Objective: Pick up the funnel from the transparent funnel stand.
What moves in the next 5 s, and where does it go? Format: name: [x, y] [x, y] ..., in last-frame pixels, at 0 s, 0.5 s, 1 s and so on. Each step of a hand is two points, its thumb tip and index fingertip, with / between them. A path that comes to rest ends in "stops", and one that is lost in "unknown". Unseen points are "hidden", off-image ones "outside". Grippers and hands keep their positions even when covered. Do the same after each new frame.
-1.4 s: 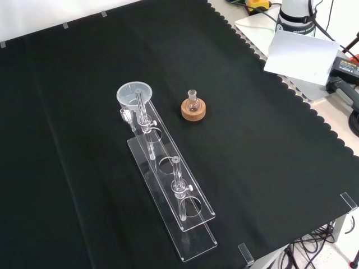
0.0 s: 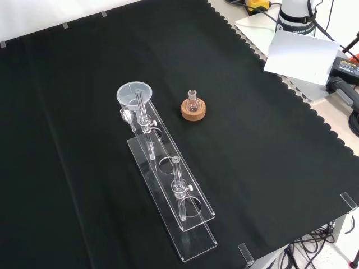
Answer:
robot hand: outside outside outside [167, 52]/[114, 41] [168, 62]/[112, 55] [169, 80]/[109, 78] [167, 89]/[109, 91] [165, 92]/[109, 98] [163, 95]/[109, 104] [161, 97]/[109, 107] [158, 98]/[110, 106]

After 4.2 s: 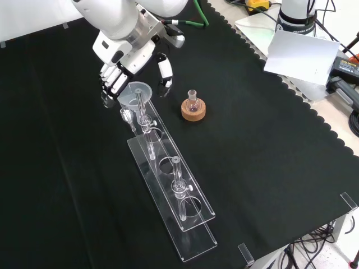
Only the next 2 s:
translucent plastic funnel: [135, 96] [135, 96] [135, 96] [136, 93] [137, 89]
robot hand: [162, 96]/[109, 107] [160, 97]/[110, 107] [157, 98]/[110, 106] [156, 96]/[111, 100] [156, 94]/[113, 91]

